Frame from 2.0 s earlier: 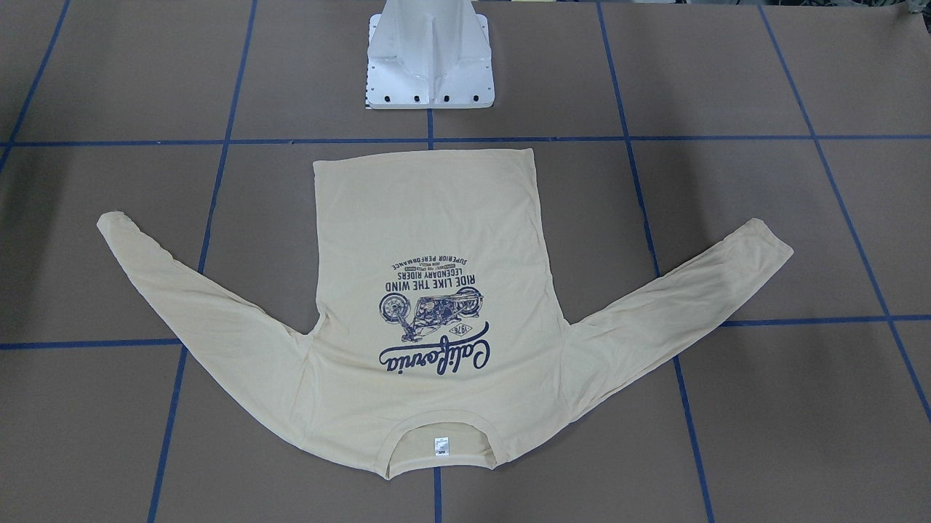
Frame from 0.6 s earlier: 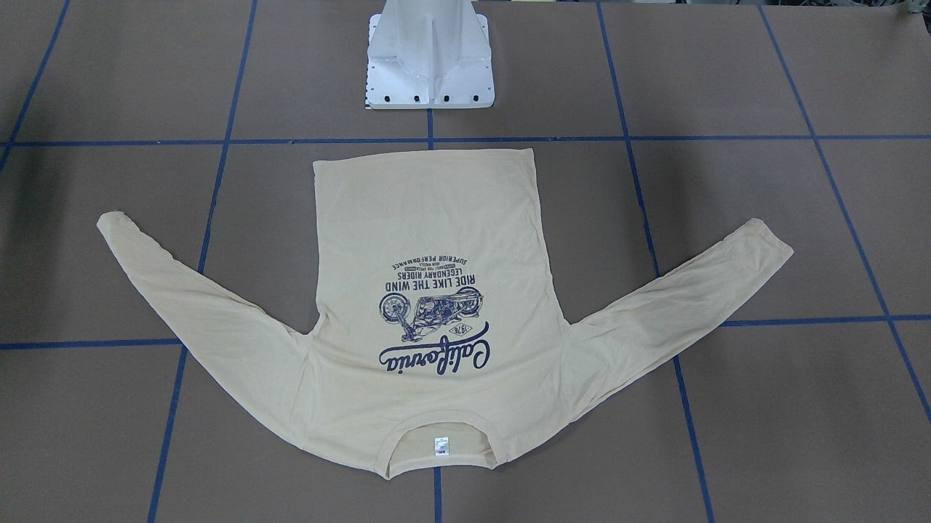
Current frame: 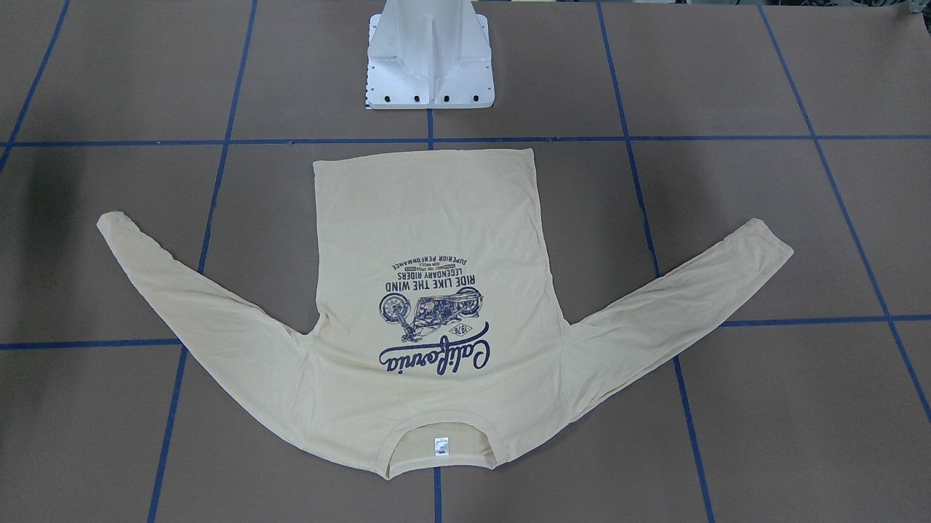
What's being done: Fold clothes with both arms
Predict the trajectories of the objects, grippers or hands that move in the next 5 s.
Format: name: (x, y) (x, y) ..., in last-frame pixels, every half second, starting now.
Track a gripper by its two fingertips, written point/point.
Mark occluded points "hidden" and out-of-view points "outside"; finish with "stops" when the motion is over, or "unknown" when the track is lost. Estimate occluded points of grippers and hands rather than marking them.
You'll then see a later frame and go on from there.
robot's left gripper: outside outside outside stops
robot's right gripper: outside (23, 286)/outside (82, 266)/(27, 273) (108, 241)/(55, 246) (122, 230)/(70, 236) (131, 226)/(81, 232) (133, 226)/(90, 231) (127, 225)/(89, 229) (127, 224)/(90, 227) (123, 225)/(102, 227) (122, 225)/(120, 225)

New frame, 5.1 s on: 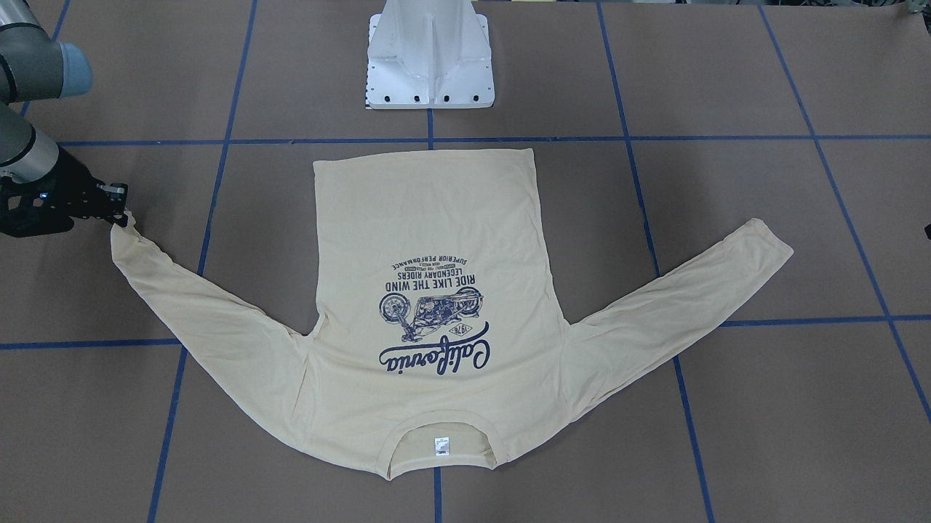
cream long-sleeve printed shirt: (439, 320) (439, 318) (449, 318) (460, 318) (471, 318) stops
robot's left gripper: outside/(930, 238) outside/(930, 240) outside outside outside outside outside outside outside stops
robot's right gripper: (125, 223)/(123, 223) (127, 213)/(125, 214) (170, 221)/(168, 221) (262, 250)/(259, 251) (394, 257)/(391, 258) (464, 290)/(462, 291) (521, 328)/(518, 329) (561, 324)/(559, 325) (576, 316)/(549, 327) (590, 304)/(532, 327) (568, 286)/(507, 303)

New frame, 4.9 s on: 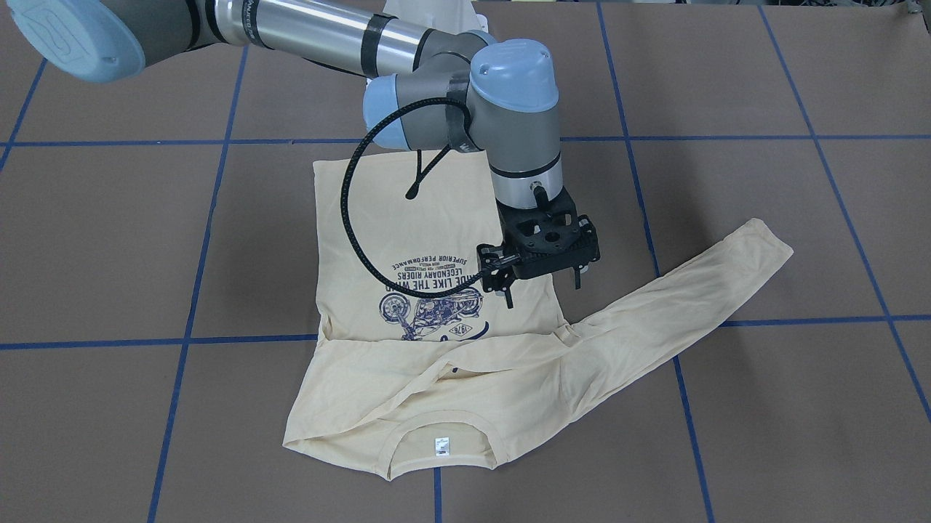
cream long-sleeve printed shirt: (473, 320) (473, 320) (473, 320) (473, 320) (473, 320) (473, 320) (473, 320) (472, 320) (469, 320) (458, 320) (447, 321)
robot's left gripper: outside (910, 280)/(860, 277) (834, 244)/(789, 247) (810, 237)/(768, 242) (805, 242)/(767, 247) (795, 247)/(762, 251) (781, 250)/(770, 251) (766, 241)/(765, 241) (743, 228)/(743, 228) (726, 247)/(725, 247) (636, 244)/(635, 244)
robot's right gripper: (573, 288)/(512, 306) (487, 283)/(423, 291) (356, 257)/(291, 263) (289, 230)/(223, 236) (279, 221)/(214, 228) (276, 220)/(211, 227) (275, 220)/(210, 227) (272, 219)/(206, 226) (239, 202)/(174, 207) (208, 191)/(143, 196) (176, 201)/(114, 209)

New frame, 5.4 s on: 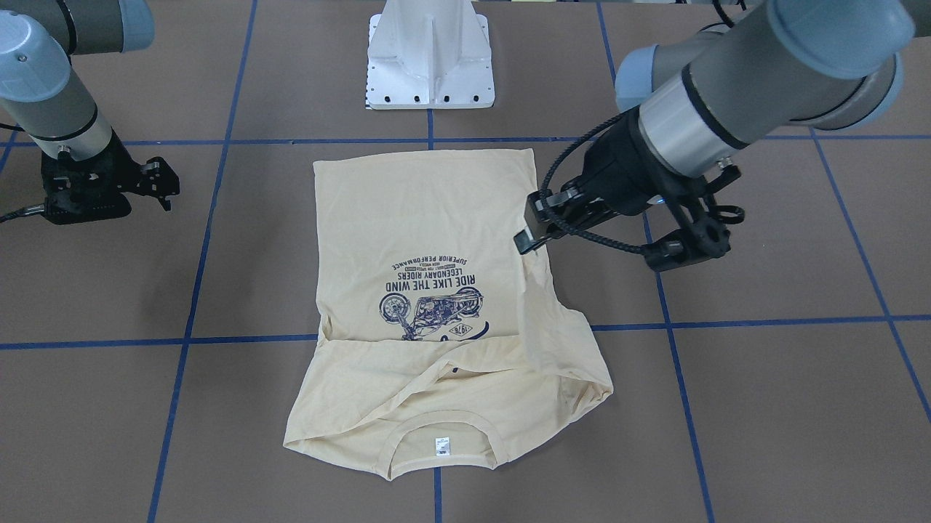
robot's left gripper: (523, 248)/(522, 248) (445, 286)/(444, 286) (394, 314)/(393, 314) (363, 314)/(362, 315) (361, 309)/(337, 312) (365, 298)/(314, 302) (420, 278)/(369, 281) (495, 226)/(444, 224) (520, 193)/(468, 189) (519, 180)/(466, 175) (519, 179)/(466, 173)
robot's right gripper: (167, 207)/(104, 214) (165, 208)/(103, 215) (165, 211)/(102, 218) (168, 215)/(106, 221) (173, 213)/(112, 220) (183, 211)/(122, 220) (212, 209)/(153, 219) (288, 187)/(237, 194) (331, 169)/(285, 174) (344, 164)/(302, 168) (341, 167)/(301, 171)

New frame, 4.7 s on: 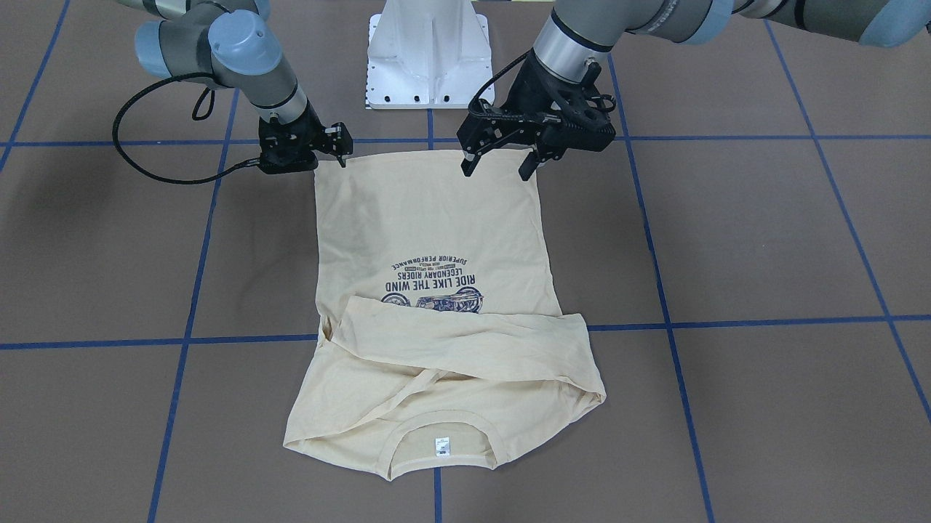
robot's left gripper: (519, 179)/(466, 174) (519, 179)/(466, 173) (519, 179)/(466, 173) (521, 178)/(468, 173) (521, 178)/(468, 172) (521, 177)/(468, 171) (533, 171)/(482, 168) (547, 163)/(504, 163) (541, 156)/(503, 158) stops
robot's right gripper: (343, 165)/(302, 169) (340, 167)/(302, 170) (339, 165)/(306, 168) (338, 165)/(309, 168) (330, 165)/(318, 167) (328, 161)/(327, 161) (334, 156)/(332, 157) stops

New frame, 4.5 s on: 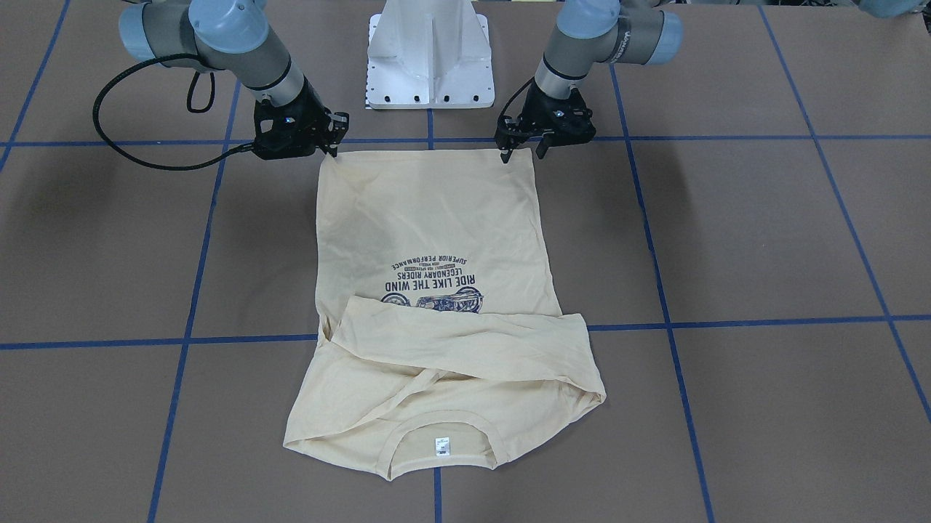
robot's left gripper: (537, 158)/(503, 161) (538, 159)/(507, 163) (532, 160)/(511, 163) (514, 158)/(507, 159) (511, 159)/(511, 159) (523, 161)/(513, 163) (539, 157)/(508, 163) (539, 156)/(512, 162) (536, 157)/(513, 162) (532, 158)/(516, 161) (523, 160)/(523, 160)

